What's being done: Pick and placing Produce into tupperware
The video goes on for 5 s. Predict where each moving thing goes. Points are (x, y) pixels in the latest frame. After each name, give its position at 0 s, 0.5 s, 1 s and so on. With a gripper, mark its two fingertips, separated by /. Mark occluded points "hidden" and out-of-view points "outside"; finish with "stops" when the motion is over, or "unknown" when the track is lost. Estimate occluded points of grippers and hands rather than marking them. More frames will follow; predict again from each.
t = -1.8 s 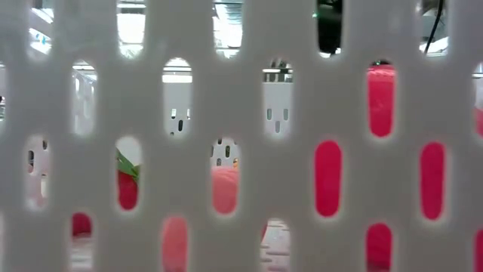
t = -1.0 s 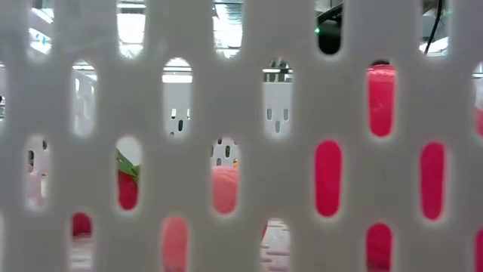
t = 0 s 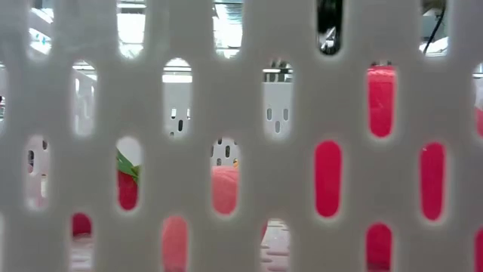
right gripper: (321, 57)/(362, 57) (298, 23)/(347, 19) (291, 30)/(343, 26) (275, 34)/(325, 26) (269, 58)/(316, 53) (262, 83)/(308, 80) (257, 109)/(301, 109) (257, 136)/(298, 136) (260, 149)/(295, 149) (266, 147)/(289, 147) (266, 126)/(290, 126)

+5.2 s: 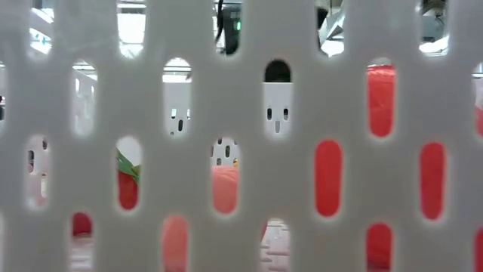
pink plush peach: (214, 218) (214, 218) (214, 218) (217, 217) (228, 214) (220, 216) stops
right gripper: (266, 117)/(291, 117) (288, 56)/(315, 56) (276, 22)/(308, 23) (262, 35)/(304, 39) (252, 41)/(311, 49) (248, 55)/(297, 67) (248, 79)/(289, 83) (248, 102)/(289, 102) (247, 121)/(286, 121) (245, 140)/(283, 140) (247, 142)/(284, 142)

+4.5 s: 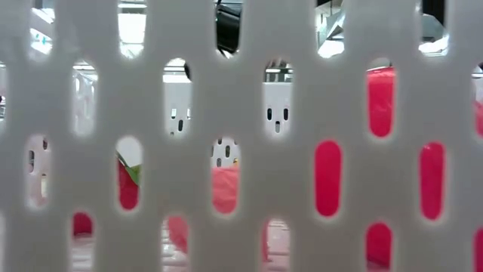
right gripper: (245, 140)/(283, 140) (247, 142)/(284, 142) (248, 145)/(285, 145) (249, 147)/(285, 147) (249, 147)/(285, 147) (246, 149)/(282, 149) (236, 152)/(272, 152) (226, 155)/(259, 155) (226, 155)/(255, 155) (223, 143)/(251, 143) (213, 81)/(243, 86)

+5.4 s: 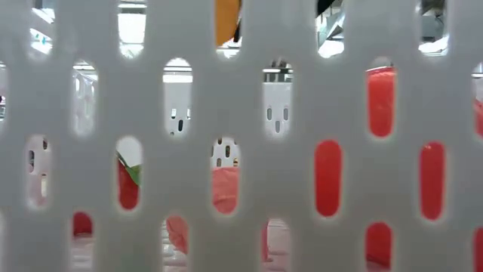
orange plush fruit: (223, 20) (228, 6) (228, 162) stops
pink plush peach: (219, 216) (219, 216) (226, 222) stops
right gripper: (205, 32)/(237, 39) (204, 4)/(253, 8) (208, 4)/(272, 11) outside outside outside (221, 26)/(283, 34) (271, 44)/(327, 52) (333, 66)/(382, 74) (377, 82)/(423, 89) (396, 88)/(441, 93)

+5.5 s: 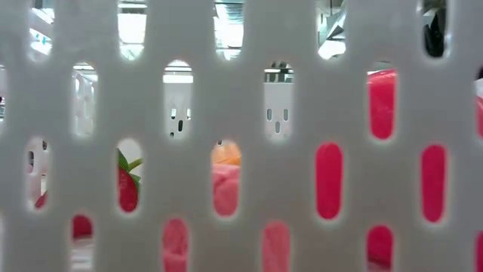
left gripper: outside outside (75, 91)/(117, 91) (75, 99)/(117, 99) (75, 111)/(117, 111) (75, 123)/(117, 123) (75, 136)/(117, 136) (75, 146)/(117, 146) (72, 150)/(114, 150) (60, 157)/(101, 157) (45, 166)/(87, 166)

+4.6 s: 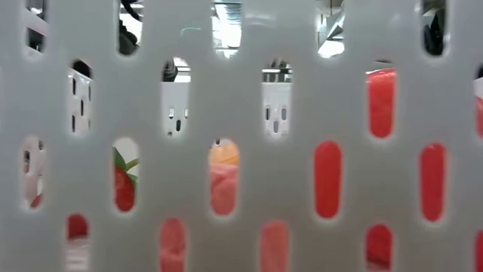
orange plush fruit: (226, 163) (226, 163) (226, 163) (226, 163) (226, 163) (226, 163) (228, 163) (229, 163) (235, 163) stops
pink plush peach: (223, 222) (223, 222) (223, 222) (223, 222) (223, 222) (224, 222) (227, 222) (229, 222) (235, 222) stops
white perforated basket: (239, 136) (239, 136) (239, 136) (239, 136) (239, 136) (239, 136) (242, 136) (244, 136) (250, 137) stops
left gripper: (57, 159)/(98, 159) (44, 168)/(85, 168) (38, 178)/(78, 174) (38, 177)/(75, 174) (41, 174)/(71, 174) (42, 174)/(68, 174) (44, 174)/(68, 174) (45, 174)/(68, 174) (47, 181)/(75, 178) (53, 170)/(83, 170) (53, 170)/(83, 170)

